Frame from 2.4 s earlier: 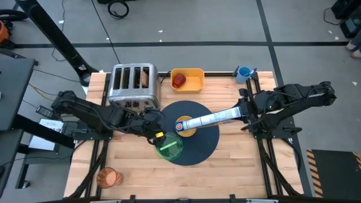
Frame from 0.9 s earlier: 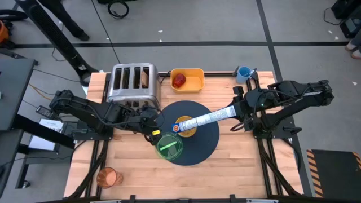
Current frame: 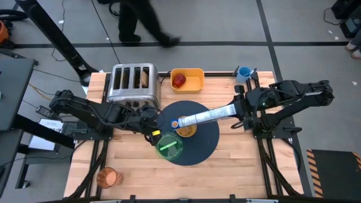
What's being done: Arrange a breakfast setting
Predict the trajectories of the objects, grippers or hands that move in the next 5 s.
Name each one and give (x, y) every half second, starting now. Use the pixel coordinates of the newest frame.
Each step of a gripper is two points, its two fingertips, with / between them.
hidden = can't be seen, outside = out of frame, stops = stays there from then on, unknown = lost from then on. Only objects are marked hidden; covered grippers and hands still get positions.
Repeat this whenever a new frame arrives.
blue cereal box: (205, 117) (209, 118) (218, 116) (224, 115) (228, 111) (236, 98) (247, 77) (245, 70) (231, 72) (217, 75) (211, 74)
robot's left gripper: (158, 125)/(162, 130) (158, 125)/(162, 130) (162, 125)/(166, 130) (170, 112)/(173, 117) (172, 94)/(173, 101) (169, 88)/(170, 96) (175, 87)/(177, 95) (200, 88)/(203, 102) (204, 89)/(204, 102) (203, 91)/(203, 97) (198, 86)/(198, 92)
robot's right gripper: (227, 117)/(225, 108) (230, 117)/(229, 109) (239, 115)/(237, 107) (243, 115)/(241, 108) (249, 111)/(247, 104) (260, 102)/(257, 94) (285, 83)/(281, 75) (270, 86)/(266, 78) (247, 91)/(244, 82) (244, 91)/(241, 82) (237, 99)/(234, 82)

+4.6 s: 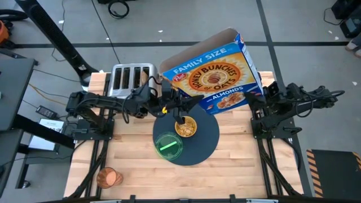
blue cereal box: (214, 76) (209, 75) (209, 90) (236, 136) (245, 162) (250, 162) (249, 162) (246, 167) (246, 170) stops
robot's left gripper: (203, 90)/(203, 96) (194, 85)/(195, 91) (192, 100)/(192, 106) (213, 139)/(213, 145) (226, 158)/(226, 164) (231, 158)/(231, 160) (230, 155)/(230, 162) (230, 162)/(229, 167) (231, 162)/(231, 164) (230, 163)/(230, 165) (231, 160)/(229, 169)
robot's right gripper: (243, 91)/(241, 82) (238, 102)/(235, 84) (269, 84)/(264, 66) (268, 69)/(269, 53) (256, 72)/(259, 57) (255, 74)/(258, 58) (254, 76)/(257, 60) (253, 77)/(256, 60) (252, 75)/(255, 59) (243, 82)/(246, 66) (226, 107)/(225, 91)

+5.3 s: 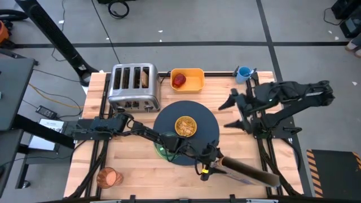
robot's left gripper: (229, 162)/(227, 173) (226, 159)/(224, 170) (217, 159)/(215, 170) (213, 148)/(213, 157) (223, 148)/(224, 157) (216, 143)/(218, 151) (210, 144)/(212, 152) (193, 132)/(194, 141) (175, 127)/(175, 136) (152, 118)/(153, 127) (139, 107)/(141, 115)
robot's right gripper: (223, 128)/(218, 111) (216, 148)/(205, 132) (229, 156)/(216, 142) (236, 155)/(224, 141) (241, 150)/(230, 136) (240, 146)/(230, 132) (244, 147)/(236, 134) (236, 154)/(233, 141) (219, 115)/(226, 107) (198, 98)/(208, 95) (169, 81)/(178, 80)

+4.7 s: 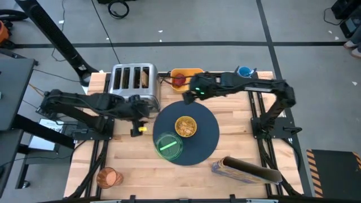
red apple: (179, 80) (179, 80) (179, 80) (179, 80) (179, 80) (181, 81) (184, 83) (186, 83) (190, 84) (194, 85) (192, 81)
robot's left gripper: (147, 113)/(148, 122) (137, 104)/(139, 112) (137, 100)/(138, 108) (141, 86)/(144, 94) (142, 80)/(145, 87) stops
robot's right gripper: (186, 96)/(196, 93) (169, 78)/(178, 78) (167, 77)/(175, 78) (173, 76)/(182, 79) (178, 74)/(188, 81) (176, 77)/(186, 83) (182, 80)/(193, 84) (181, 79)/(193, 84) (185, 79)/(197, 84) (191, 81)/(202, 85) (191, 81)/(201, 84)

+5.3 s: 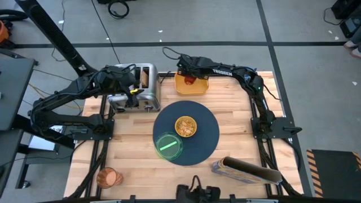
red apple: (190, 78) (169, 85) (161, 98) (159, 99) (155, 91) (154, 89) (153, 88) (161, 94) (169, 101) (171, 105) (172, 110)
robot's left gripper: (141, 83)/(144, 90) (132, 87)/(133, 94) (138, 95)/(139, 102) (152, 87)/(152, 94) (153, 83)/(153, 88) (152, 83)/(152, 84) (153, 84)/(153, 84) (156, 86)/(156, 86) (171, 98)/(171, 98) (172, 102)/(172, 102) (172, 108)/(172, 108)
robot's right gripper: (186, 73)/(196, 75) (161, 80)/(171, 75) (154, 102)/(162, 93) (152, 102)/(158, 89) (149, 96)/(155, 81) (147, 93)/(154, 78) (147, 94)/(154, 79) (157, 91)/(165, 74) (173, 86)/(183, 70) (176, 89)/(186, 73) (176, 89)/(186, 74)

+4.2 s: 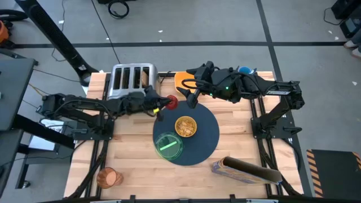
red apple: (171, 103) (171, 107) (172, 112) stops
robot's left gripper: (172, 100)/(172, 100) (172, 105)/(172, 105) (173, 110)/(173, 110) (174, 109)/(175, 109) (174, 110)/(175, 111) (173, 109)/(176, 112) (168, 109)/(171, 113) (153, 87)/(157, 90) (140, 71)/(145, 73) (145, 75)/(150, 77) (146, 75)/(147, 76)
robot's right gripper: (176, 87)/(186, 71) (176, 89)/(186, 74) (176, 88)/(186, 75) (176, 91)/(186, 77) (176, 96)/(184, 82) (175, 97)/(184, 83) (175, 96)/(183, 82) (175, 96)/(183, 81) (175, 106)/(182, 90) stops

